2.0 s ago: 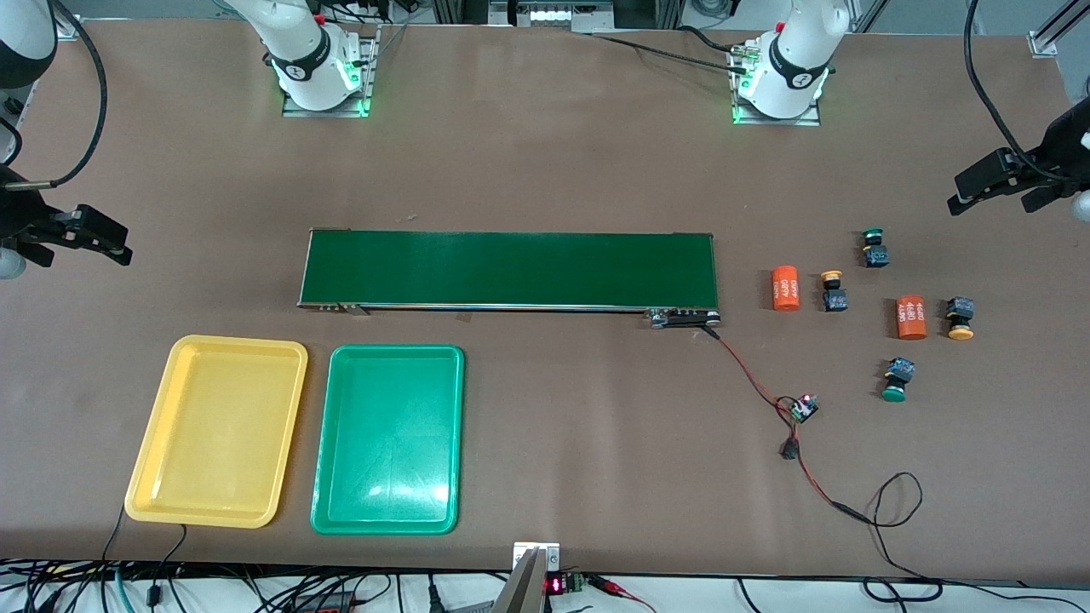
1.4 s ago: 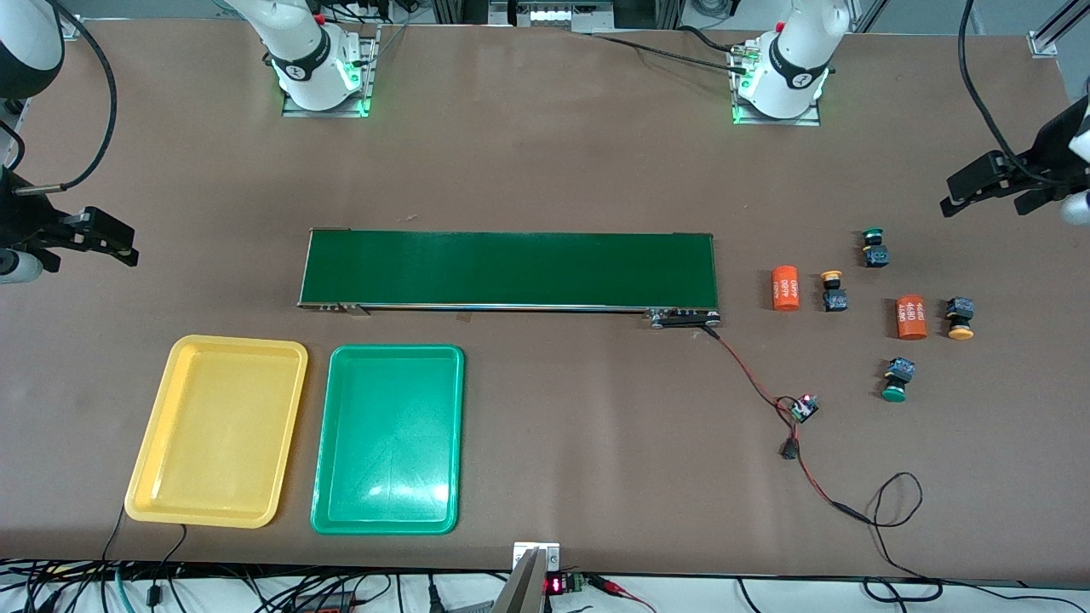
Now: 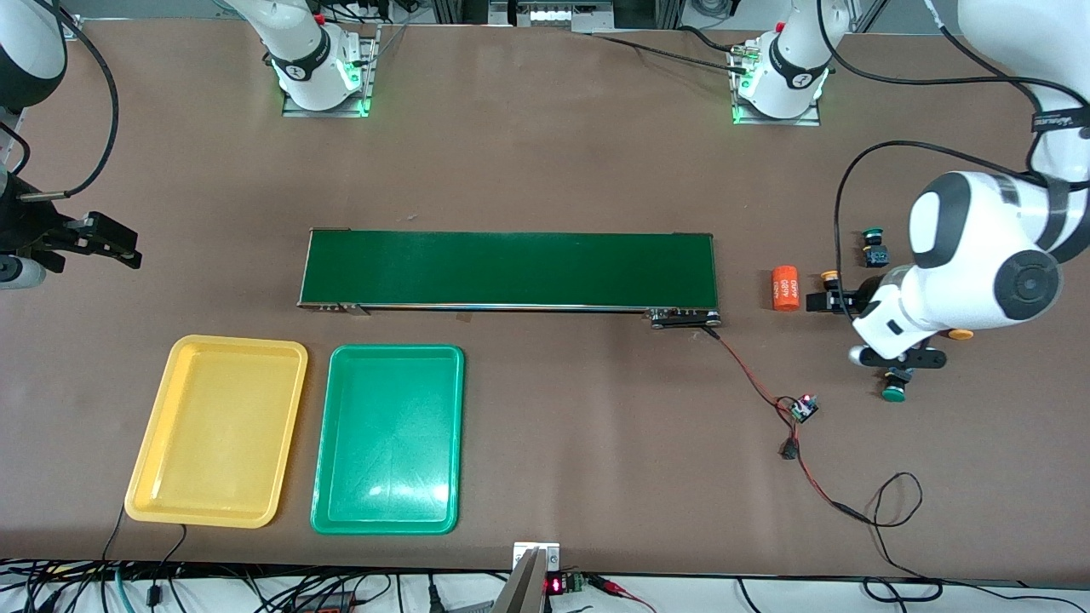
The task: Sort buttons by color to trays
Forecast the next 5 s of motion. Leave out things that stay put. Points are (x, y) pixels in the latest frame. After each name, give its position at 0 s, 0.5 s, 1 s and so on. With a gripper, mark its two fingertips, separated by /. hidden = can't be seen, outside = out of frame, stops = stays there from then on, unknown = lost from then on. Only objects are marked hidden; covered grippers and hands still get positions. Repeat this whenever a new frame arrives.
orange cylinder: (785, 288) (785, 288) (785, 288) (785, 288) (786, 291) (786, 296) (771, 295) (707, 274) (691, 266) stops
robot's left gripper: (810, 306)/(860, 307) (789, 306)/(834, 307) (772, 289)/(814, 290) (767, 281)/(808, 285) (772, 283)/(796, 285) (783, 295)/(805, 298) (763, 282)/(785, 297) (709, 261)/(720, 284) (699, 258)/(703, 281) (695, 256)/(697, 279) (692, 252)/(696, 286)
robot's right gripper: (65, 266)/(135, 263) (66, 268)/(137, 261) (63, 269)/(135, 260) (68, 270)/(139, 260) (74, 272)/(144, 262) (75, 272)/(145, 262) (82, 276)/(151, 267) (85, 280)/(153, 271) (85, 280)/(152, 271) (93, 281)/(160, 271) (94, 282)/(161, 272)

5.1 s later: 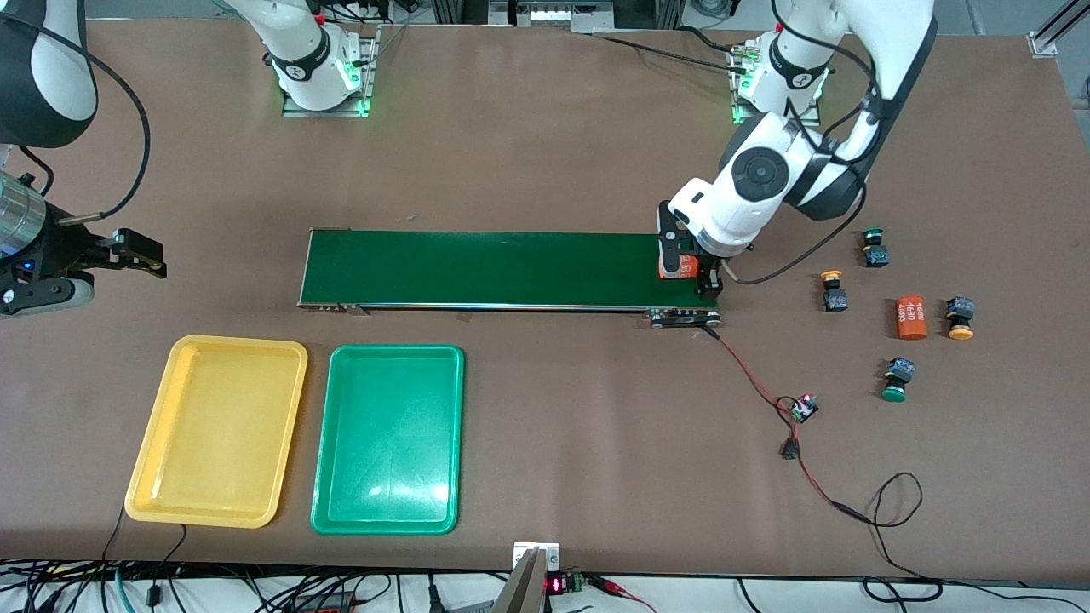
orange cylinder: (683, 266) (675, 266) (669, 268) (663, 269) (656, 268) (649, 267) (642, 267) (635, 267) (628, 267) (621, 267) (616, 267)
yellow push button: (833, 291) (833, 291) (833, 291) (833, 291) (833, 291) (833, 291) (833, 291) (833, 291) (831, 290) (830, 279) (782, 274)
robot's left gripper: (693, 252)/(698, 291) (784, 266)/(809, 312) (835, 269)/(872, 301) (828, 280)/(871, 284) (836, 290)/(879, 291) (826, 299)/(868, 301) (820, 303)/(861, 305) (809, 295)/(848, 297) (822, 296)/(839, 297) (822, 282)/(842, 285) (773, 278)/(793, 282)

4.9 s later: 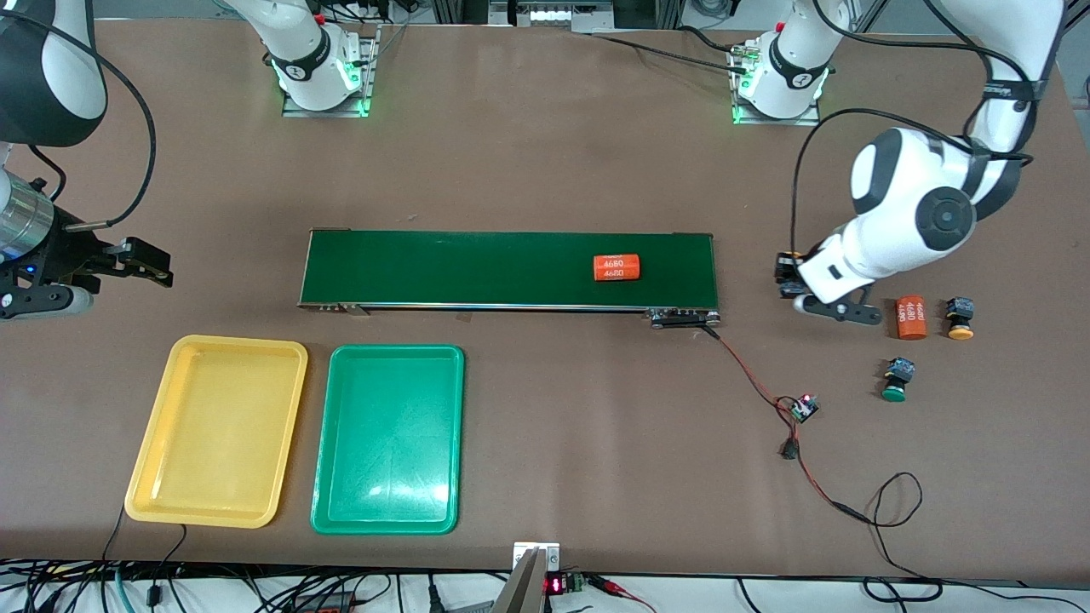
orange cylinder: (617, 267) (610, 267) (603, 267) (596, 267) (589, 267) (583, 267) (576, 267) (569, 267) (561, 267) (555, 267) (548, 266)
yellow push button: (790, 274) (715, 271) (700, 279) (699, 276) (697, 273) (693, 271) (686, 271) (679, 271) (672, 271) (665, 271) (658, 271)
robot's left gripper: (780, 279)/(800, 283) (706, 275)/(725, 281) (689, 285)/(706, 290) (687, 285)/(705, 289) (688, 276)/(706, 280) (689, 271)/(730, 281) (820, 292)/(866, 288) (873, 281)/(915, 273) (877, 275)/(918, 270) (863, 262)/(902, 266) (853, 255)/(891, 260)
robot's right gripper: (100, 287)/(167, 282) (102, 287)/(168, 281) (102, 287)/(169, 282) (103, 288)/(169, 282) (102, 289)/(169, 283) (101, 290)/(168, 285) (103, 291)/(170, 285) (100, 290)/(167, 284) (94, 262)/(161, 256) (84, 197)/(152, 190) (113, 163)/(179, 155)

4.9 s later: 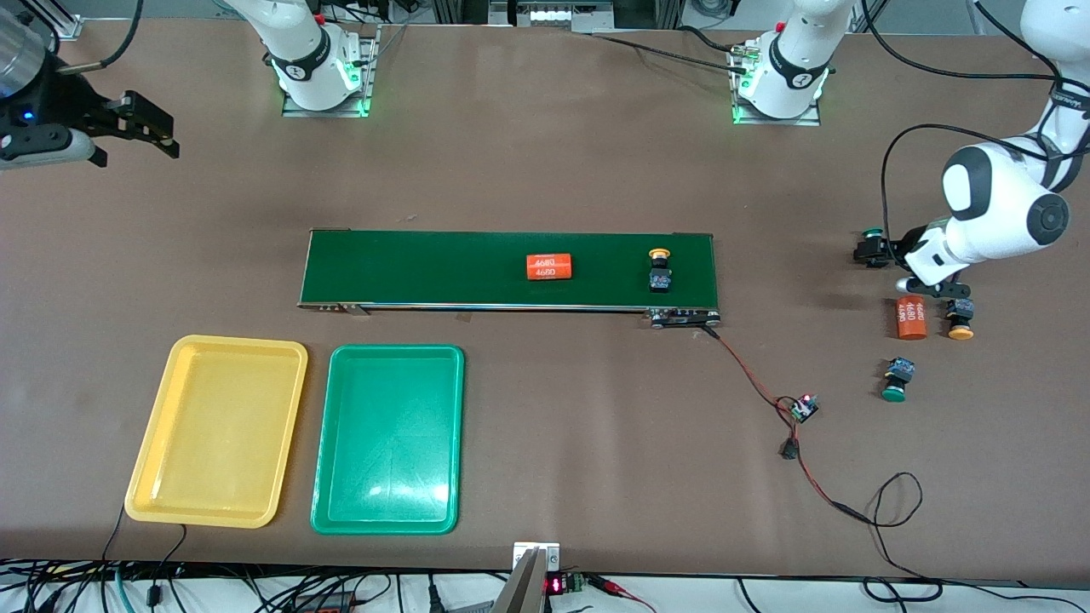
orange cylinder: (548, 266) (541, 266) (534, 266) (526, 266) (519, 266) (512, 266) (504, 266) (497, 266) (490, 266) (483, 266) (477, 266)
yellow push button: (659, 271) (652, 271) (645, 270) (637, 269) (630, 269) (623, 269) (616, 269) (609, 269) (602, 269) (594, 269) (588, 269)
green push button: (874, 247) (874, 247) (884, 252) (892, 272) (836, 272) (759, 269) (723, 272) (710, 278) (706, 277) stops
robot's left gripper: (855, 256)/(894, 261) (855, 253)/(885, 257) (869, 256)/(886, 259) (880, 283)/(900, 286) (826, 280)/(846, 283) (749, 277)/(769, 281) (712, 279)/(731, 283) (698, 285)/(717, 289) (696, 288)/(715, 292) (695, 281)/(714, 285) (690, 277)/(708, 281)
robot's right gripper: (109, 162)/(175, 154) (191, 174)/(248, 167) (244, 186)/(298, 180) (284, 204)/(336, 197) (322, 208)/(372, 202) (347, 210)/(396, 204) (349, 216)/(399, 210) stops

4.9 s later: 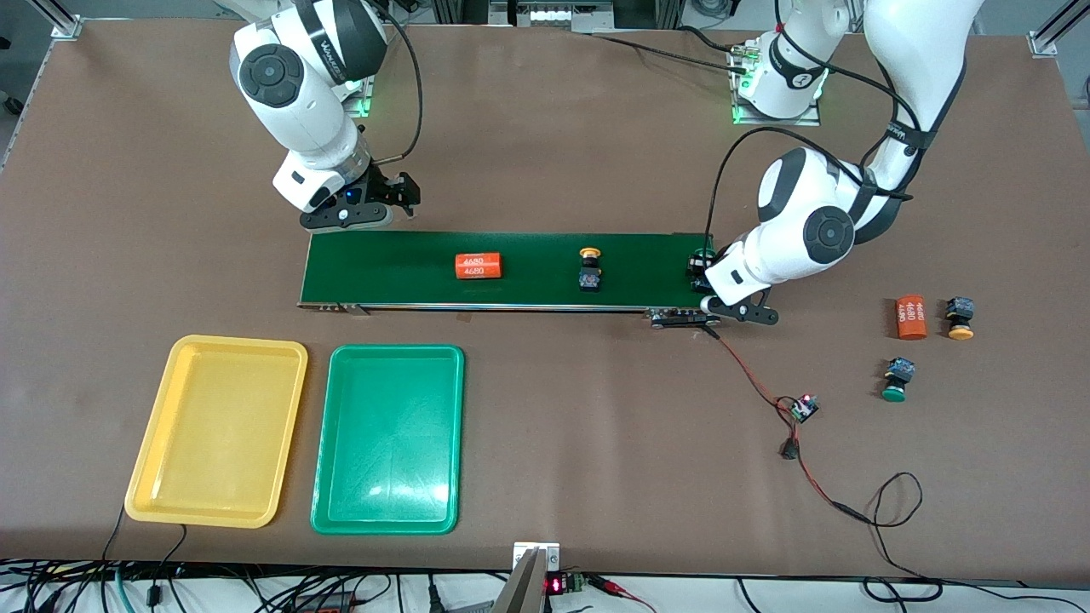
orange cylinder: (479, 266) (471, 266) (464, 266) (457, 266) (450, 266) (444, 266) (438, 266) (431, 266) (424, 266) (418, 266) (411, 266)
yellow push button: (589, 269) (583, 269) (576, 269) (569, 269) (562, 269) (556, 268) (549, 268) (543, 267) (537, 267) (530, 267) (523, 267)
green push button: (700, 272) (700, 272) (700, 274) (698, 276) (692, 276) (685, 276) (679, 276) (671, 275) (664, 274) (658, 274) (651, 274)
robot's left gripper: (690, 277)/(708, 281) (690, 277)/(708, 281) (690, 280)/(708, 284) (683, 283)/(714, 290) (726, 275)/(772, 281) (854, 308)/(900, 302) (901, 305)/(943, 301) (895, 312)/(938, 313) (889, 313)/(932, 316) (887, 312)/(928, 317) (896, 316)/(919, 319)
robot's right gripper: (357, 218)/(407, 213) (357, 218)/(407, 213) (357, 218)/(407, 213) (357, 218)/(407, 213) (357, 218)/(407, 213) (357, 218)/(407, 213) (378, 220)/(427, 218) (393, 229)/(442, 227) (397, 231)/(446, 229) (398, 231)/(447, 229) (417, 240)/(466, 237)

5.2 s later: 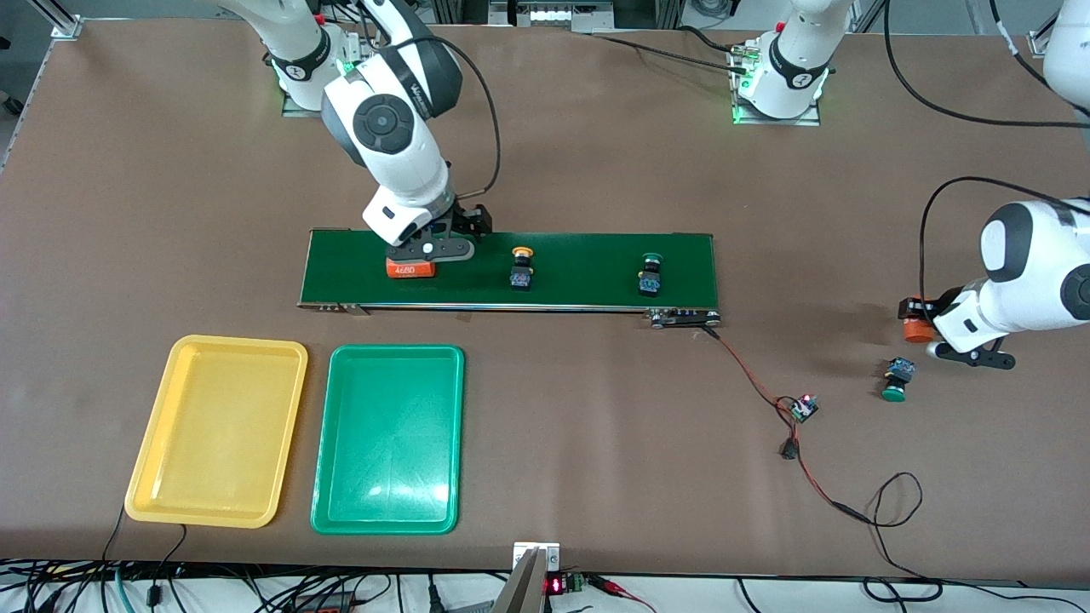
orange cylinder: (409, 266) (402, 266) (397, 266) (390, 265) (383, 264) (376, 264) (369, 264) (364, 264) (357, 264) (351, 264) (344, 264)
yellow push button: (521, 267) (514, 267) (509, 267) (509, 267) (508, 267) (507, 267) (500, 269) (482, 271) (425, 271) (300, 301) (228, 337)
green push button: (649, 274) (642, 274) (637, 274) (630, 274) (623, 274) (616, 274) (609, 274) (604, 274) (597, 274) (591, 273) (584, 272)
orange cylinder: (916, 320) (892, 305) hidden hidden hidden (719, 274) (696, 264) (693, 264) (690, 269) stops
robot's left gripper: (902, 314)/(926, 318) (878, 300)/(905, 307) (822, 286)/(842, 304) (783, 280)/(791, 304) (747, 284)/(747, 308) (722, 267)/(720, 291) (704, 257)/(702, 281) (698, 257)/(696, 280) (696, 263)/(695, 285) (693, 262)/(691, 285) (694, 254)/(694, 293)
robot's right gripper: (428, 243)/(477, 240) (447, 262)/(495, 260) (454, 269)/(501, 267) (461, 274)/(508, 274) (461, 279)/(507, 278) (462, 279)/(507, 278) (467, 284)/(491, 284) (451, 289)/(472, 288) (395, 289)/(417, 286) (234, 325)/(258, 317) (211, 365)/(235, 357)

